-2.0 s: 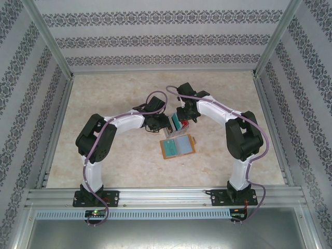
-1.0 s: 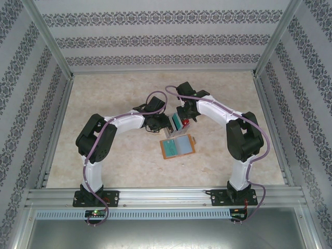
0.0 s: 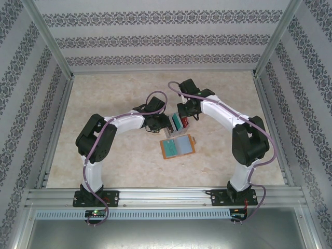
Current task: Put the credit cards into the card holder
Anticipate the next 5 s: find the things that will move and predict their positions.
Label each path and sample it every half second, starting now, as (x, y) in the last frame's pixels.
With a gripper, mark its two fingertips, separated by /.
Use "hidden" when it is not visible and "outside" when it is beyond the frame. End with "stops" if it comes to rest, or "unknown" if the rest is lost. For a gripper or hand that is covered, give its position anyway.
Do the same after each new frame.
red credit card: (183, 119) (183, 115) (181, 108) (176, 101) (173, 98) (173, 96) (173, 96) (173, 97) (172, 100) (169, 105) (168, 111)
red credit card: (183, 119) (183, 115) (181, 108) (176, 101) (173, 98) (173, 96) (173, 96) (175, 95) (179, 95) (187, 100) (183, 113)
red credit card: (183, 119) (183, 115) (181, 108) (176, 101) (173, 98) (173, 96) (173, 96) (173, 97) (172, 100) (169, 105) (168, 111)
robot's left gripper: (164, 127)/(168, 125) (162, 128)/(167, 126) (158, 117)/(168, 113) (166, 102)/(171, 94) (171, 95)/(172, 93) (172, 92)/(172, 92) (172, 92)/(172, 91) (171, 93)/(172, 91) (169, 97)/(169, 96) (167, 103)/(167, 103) (165, 109)/(165, 109)
robot's right gripper: (185, 113)/(185, 113) (185, 112)/(185, 112) (187, 107)/(187, 107) (180, 98)/(180, 98) (176, 96)/(176, 96) (176, 97)/(177, 99) (173, 97)/(174, 99) (178, 97)/(179, 97) (181, 97)/(181, 97) (188, 101)/(188, 101) (185, 115)/(185, 115)

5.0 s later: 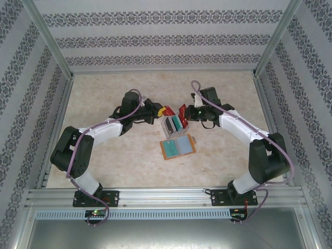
red credit card: (168, 111) (167, 114) (167, 113) (169, 108) (171, 104) (172, 102) (172, 102) (172, 102) (170, 107) (168, 111) (165, 116)
red credit card: (168, 111) (167, 114) (167, 113) (169, 108) (171, 104) (172, 102) (173, 101) (176, 101) (183, 102) (188, 106) (183, 118)
robot's left gripper: (165, 109)/(165, 109) (164, 112)/(165, 112) (165, 111)/(165, 110) (167, 106)/(167, 106) (170, 100)/(170, 100) (170, 99)/(171, 98) (171, 99)/(171, 97) (171, 99)/(172, 98) (171, 101)/(171, 100) (165, 110)/(165, 110) (163, 114)/(163, 113)
robot's right gripper: (185, 115)/(185, 115) (185, 117)/(186, 117) (184, 117)/(187, 117) (181, 101)/(186, 104) (174, 103)/(177, 107) (173, 102)/(174, 104) (175, 102)/(176, 103) (178, 102)/(179, 102) (187, 99)/(187, 99) (189, 108)/(189, 108) (185, 118)/(186, 118)

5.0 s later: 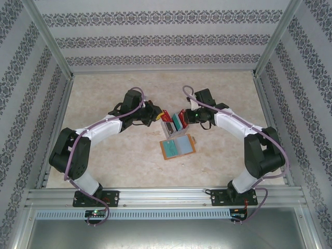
red credit card: (165, 116) (166, 117) (168, 122) (172, 124) (178, 116) (179, 112) (177, 122) (174, 133) (171, 142) (172, 145) (173, 146)
robot's left gripper: (163, 114)/(163, 113) (163, 113)/(164, 113) (165, 121)/(166, 121) (171, 121)/(171, 121) (177, 113)/(177, 113) (177, 113)/(178, 111) (177, 113)/(177, 113) (170, 140)/(170, 140) (170, 143)/(170, 143) (170, 146)/(170, 146) (171, 147)/(171, 147)
robot's right gripper: (185, 118)/(186, 118) (184, 118)/(188, 117) (186, 116)/(193, 116) (175, 122)/(179, 124) (178, 113)/(179, 114) (182, 109)/(182, 109) (184, 111)/(186, 114) (189, 134)/(197, 136) (191, 142)/(195, 143) (193, 146)/(194, 146) (192, 146)/(194, 146)

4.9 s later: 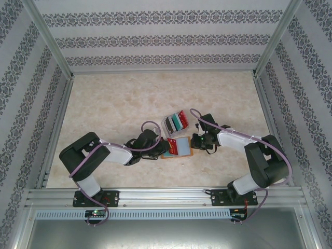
red credit card: (172, 146) (174, 146) (176, 146) (178, 146) (180, 147) (182, 147) (183, 147) (183, 148) (183, 148) (183, 148) (181, 148)
robot's left gripper: (171, 147)/(171, 147) (172, 147)/(172, 147) (175, 147)/(175, 147) (176, 148)/(178, 147) (173, 150)/(175, 149) (177, 149)/(179, 149) (179, 150)/(182, 149) (175, 151)/(179, 150) (178, 151)/(180, 150) (176, 151)/(179, 150) (171, 151)/(175, 150)

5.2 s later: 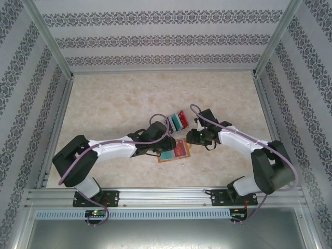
red credit card: (183, 119) (183, 119) (183, 119) (183, 119) (183, 119) (184, 119) hidden hidden hidden hidden (190, 117)
red credit card: (183, 119) (183, 119) (183, 119) (183, 119) (183, 119) (184, 119) hidden hidden hidden hidden (190, 117)
black credit card: (170, 125) (170, 125) (170, 125) (170, 125) (170, 125) (172, 125) (174, 125) (177, 124) (175, 118) (172, 114) (171, 110)
clear plastic card tray: (175, 125) (175, 125) (175, 125) (175, 125) (175, 125) (176, 125) (178, 124) (182, 123) stops
robot's left gripper: (170, 146)/(175, 145) (150, 132)/(159, 128) (143, 134)/(157, 126) (141, 134)/(155, 126) (140, 134)/(154, 126) (140, 135)/(154, 127) (139, 135)/(154, 127) (139, 135)/(153, 127) (145, 131)/(156, 124) (163, 118)/(168, 112) (166, 112)/(166, 112)
robot's right gripper: (189, 140)/(195, 141) (178, 121)/(185, 121) (170, 125)/(177, 123) (168, 125)/(175, 123) (170, 125)/(176, 122) (172, 123)/(177, 121) (174, 122)/(176, 121) (176, 121)/(176, 121) (178, 118)/(178, 118) (174, 112)/(174, 112) (176, 109)/(176, 109)

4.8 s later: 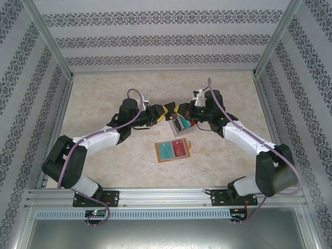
black credit card: (170, 111) (171, 110) (174, 114) (180, 131) (184, 144) stops
robot's left gripper: (166, 113)/(167, 110) (167, 110)/(167, 110) (166, 113)/(168, 111) (150, 139)/(161, 133) (150, 149)/(161, 144) (152, 151)/(163, 147) stops
robot's right gripper: (175, 111)/(175, 111) (175, 109)/(176, 110) (175, 109)/(175, 109) (182, 135)/(182, 135) (188, 142)/(188, 142) (189, 141)/(189, 141) (188, 141)/(188, 141) (189, 141)/(189, 141) (186, 142)/(186, 142) stops

